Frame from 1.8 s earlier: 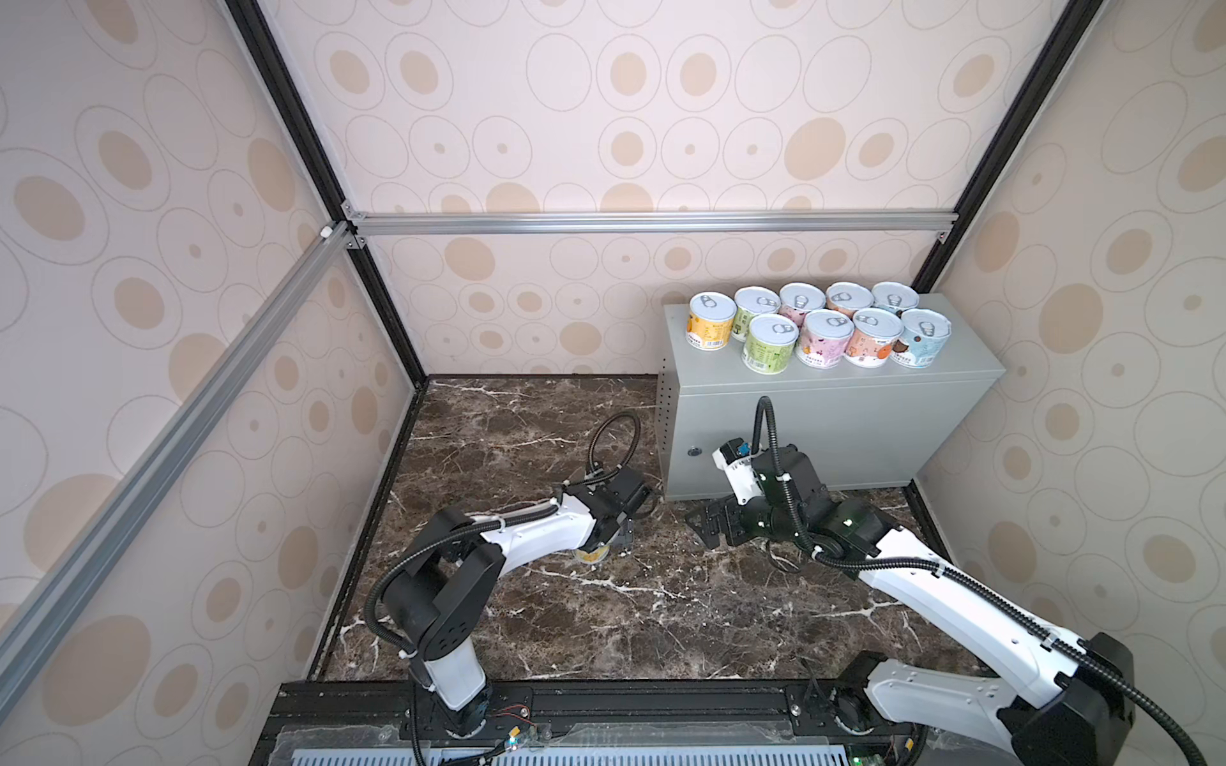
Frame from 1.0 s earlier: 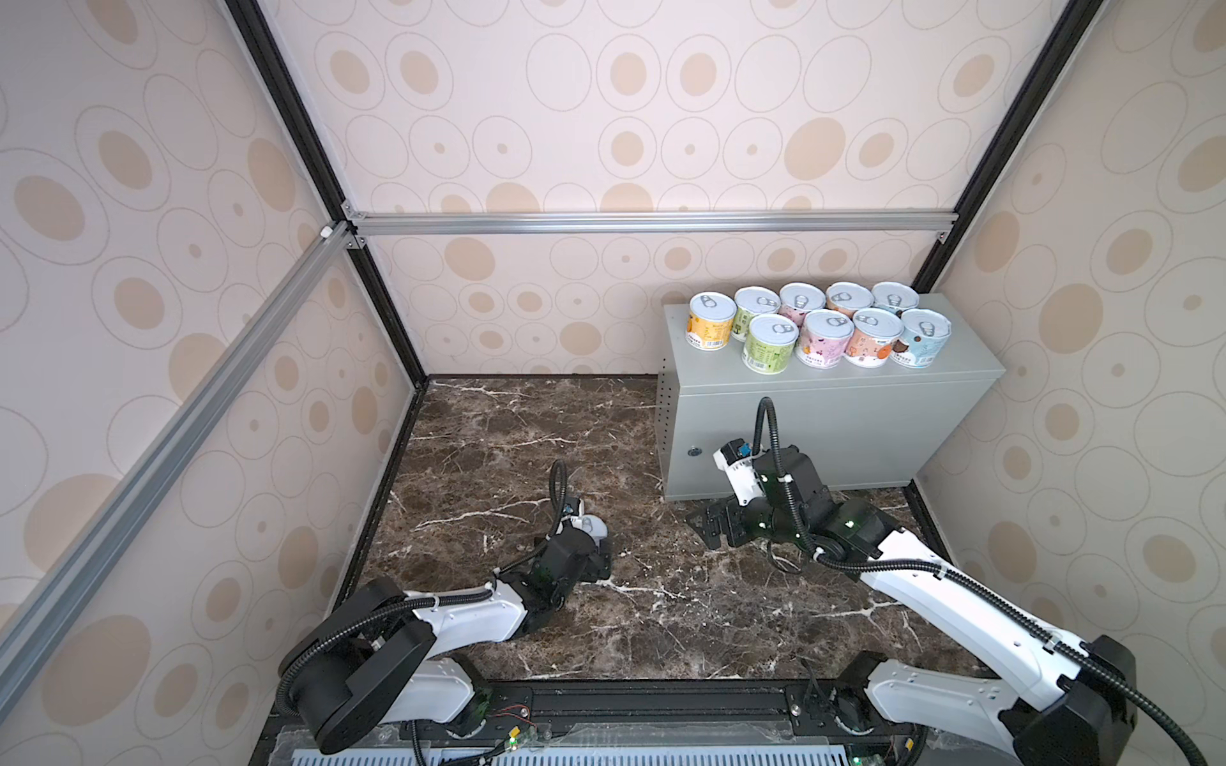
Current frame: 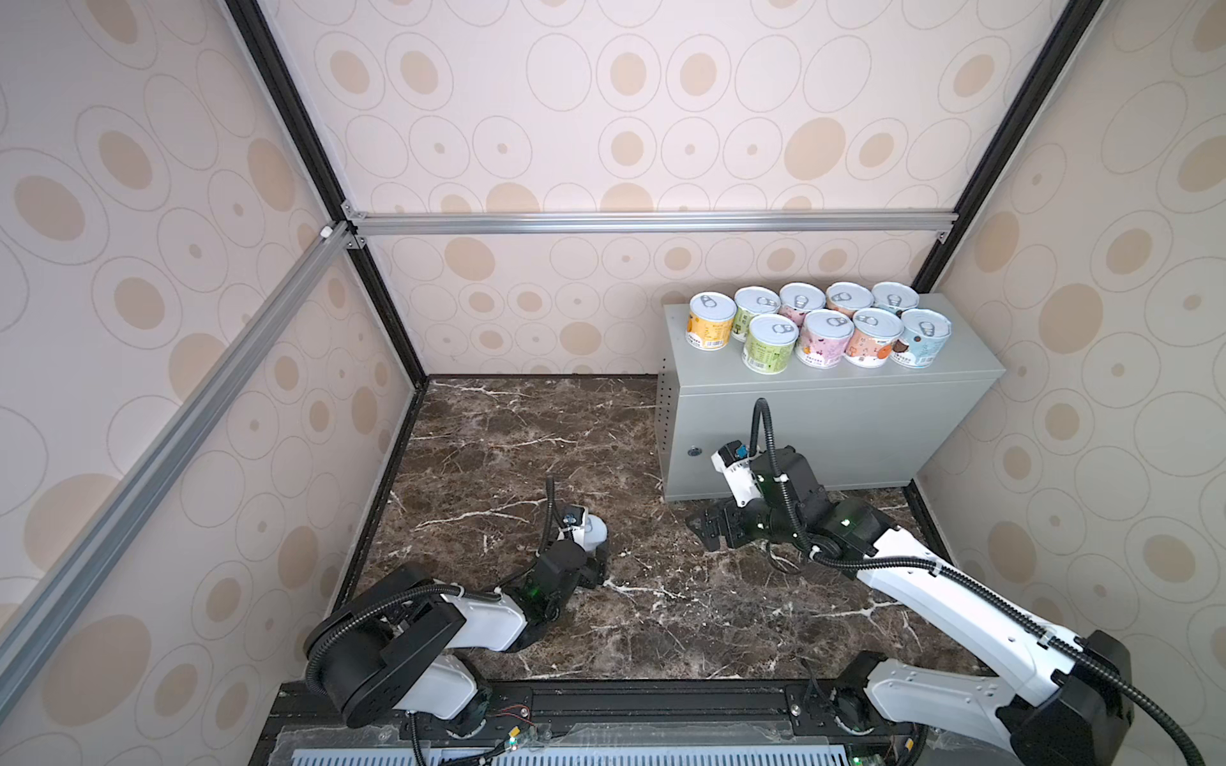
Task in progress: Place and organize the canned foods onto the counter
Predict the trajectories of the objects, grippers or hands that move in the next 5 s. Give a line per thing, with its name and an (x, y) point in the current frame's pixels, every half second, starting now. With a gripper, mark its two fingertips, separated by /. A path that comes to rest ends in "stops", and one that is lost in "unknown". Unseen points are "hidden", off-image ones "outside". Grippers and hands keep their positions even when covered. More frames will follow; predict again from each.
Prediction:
yellow-label can: (592, 540) (596, 511) (619, 452) (649, 404) (672, 368) (680, 364) (675, 365) (678, 360) (692, 358) (704, 352) (712, 347)
robot's left gripper: (572, 535)/(607, 543) (578, 506)/(614, 516) (598, 445)/(638, 459) (627, 394)/(667, 414) (651, 354)/(692, 376) (661, 346)/(700, 368) (652, 348)/(691, 370) (657, 349)/(695, 370) (676, 345)/(712, 365) (686, 337)/(722, 357) (693, 333)/(731, 354)

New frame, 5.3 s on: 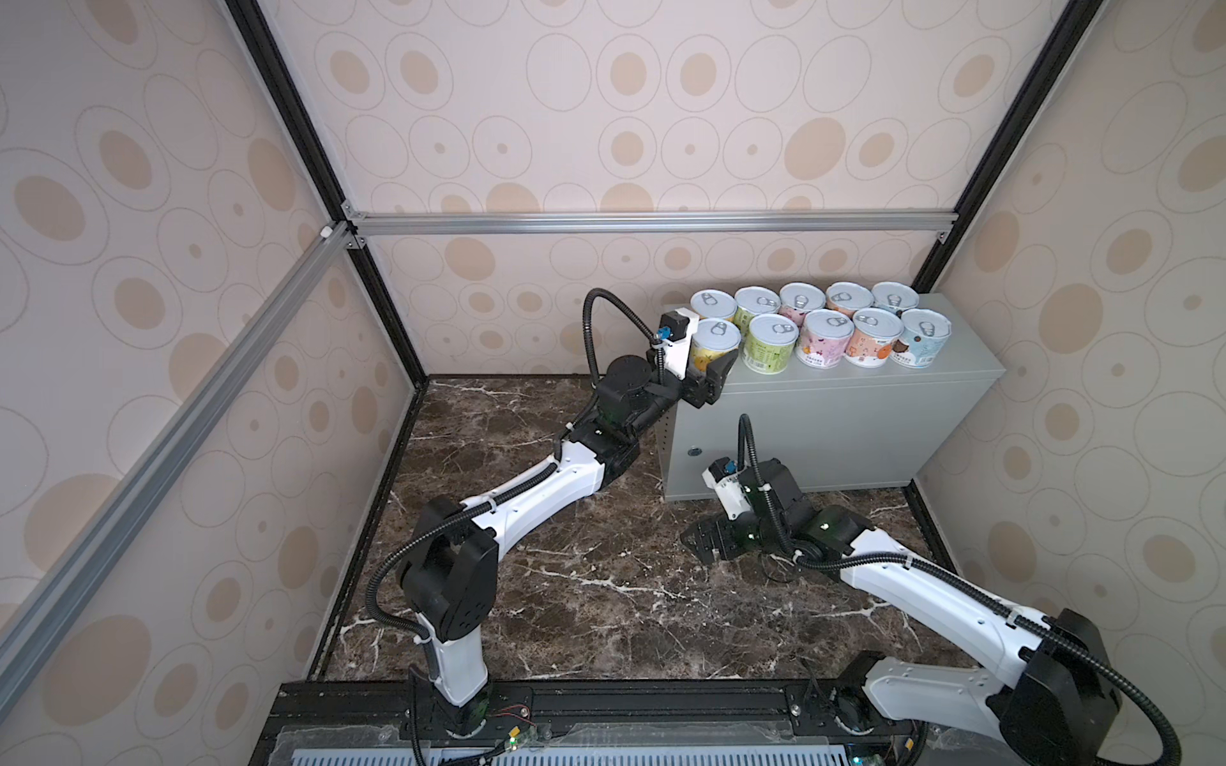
robot's left gripper: (695, 330)/(734, 351) (701, 325)/(738, 345) (702, 324)/(742, 345) (695, 321)/(742, 348) (669, 313)/(715, 337) (609, 320)/(648, 327) (605, 313)/(633, 314) (648, 302)/(673, 307) (671, 291)/(696, 298) (671, 296)/(696, 304) (660, 299)/(686, 307)
robot's right gripper: (682, 538)/(722, 521) (683, 538)/(722, 522) (683, 538)/(723, 521) (691, 533)/(733, 517) (700, 520)/(744, 507) (721, 505)/(768, 493) (741, 492)/(791, 482) stops

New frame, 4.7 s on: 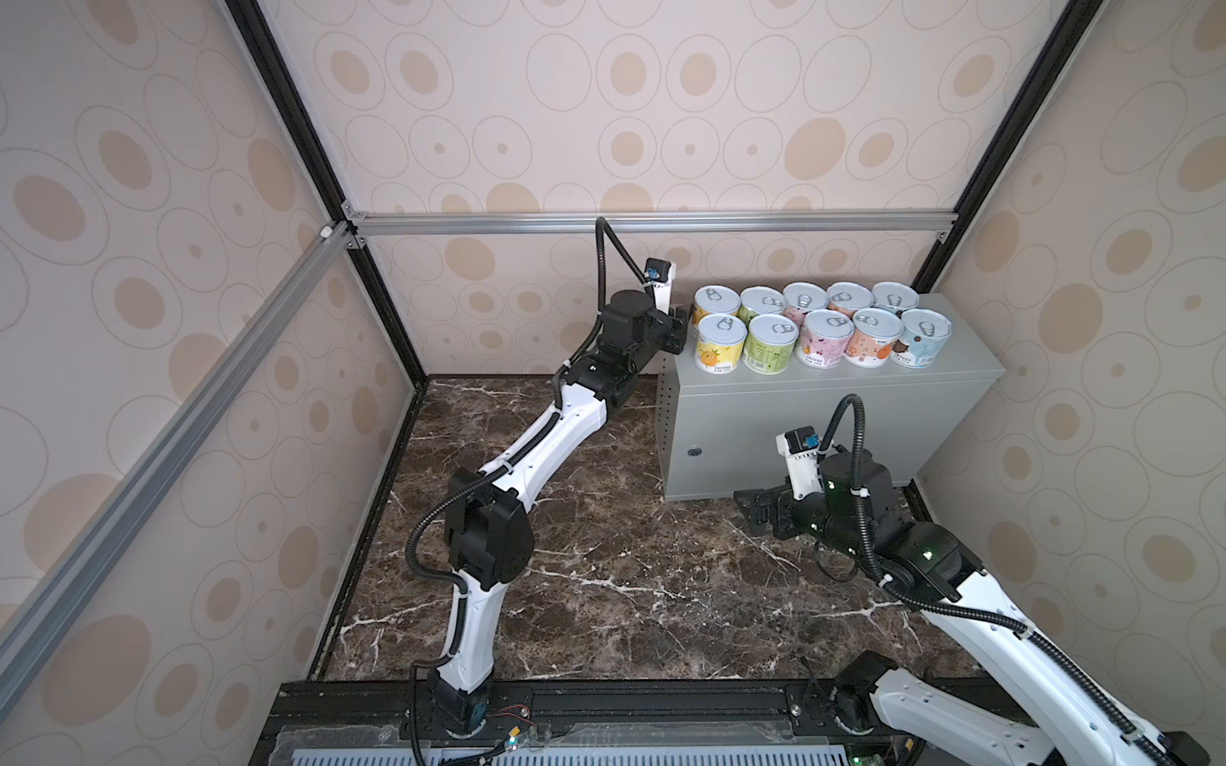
robot's left gripper: (669, 298)/(695, 305) (653, 302)/(680, 310) (669, 334)/(695, 344) (674, 333)/(700, 342) (682, 338)/(708, 347) (671, 335)/(702, 345) (560, 351)/(618, 359) (484, 450)/(538, 455) (471, 468)/(521, 472) (465, 469)/(513, 468) (454, 495)/(506, 489)
robot's right gripper: (737, 494)/(787, 481) (741, 493)/(791, 480) (762, 486)/(816, 484) (768, 487)/(817, 491) (766, 487)/(815, 492) (768, 490)/(817, 493) (765, 490)/(814, 489) (766, 491)/(818, 491) (785, 480)/(838, 483) (811, 475)/(862, 488) (784, 495)/(834, 498)

